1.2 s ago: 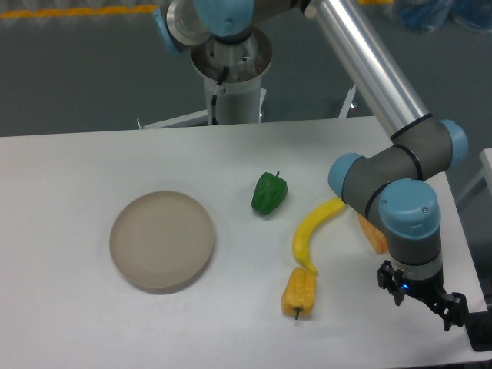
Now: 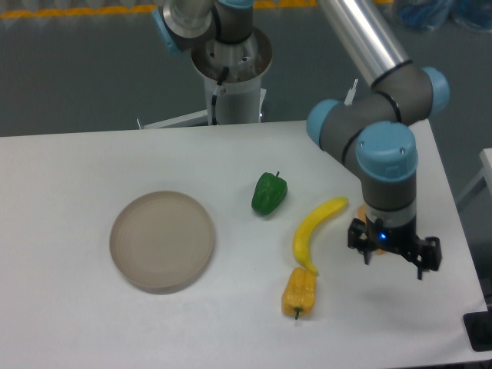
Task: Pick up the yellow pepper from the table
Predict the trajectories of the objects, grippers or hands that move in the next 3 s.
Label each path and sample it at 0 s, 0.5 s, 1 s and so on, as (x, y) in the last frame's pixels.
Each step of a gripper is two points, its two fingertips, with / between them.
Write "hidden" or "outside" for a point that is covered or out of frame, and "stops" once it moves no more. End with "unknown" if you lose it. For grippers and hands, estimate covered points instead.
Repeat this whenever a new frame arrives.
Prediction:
yellow bell pepper: (299, 293) (299, 293) (299, 293) (299, 293) (300, 294) (307, 292) (351, 263)
gripper: (418, 269)/(369, 257) (359, 268)/(313, 254) (335, 280)/(293, 266) (327, 284)/(287, 269) (318, 290)/(287, 279) (313, 290)/(297, 284) (363, 263)/(346, 256)

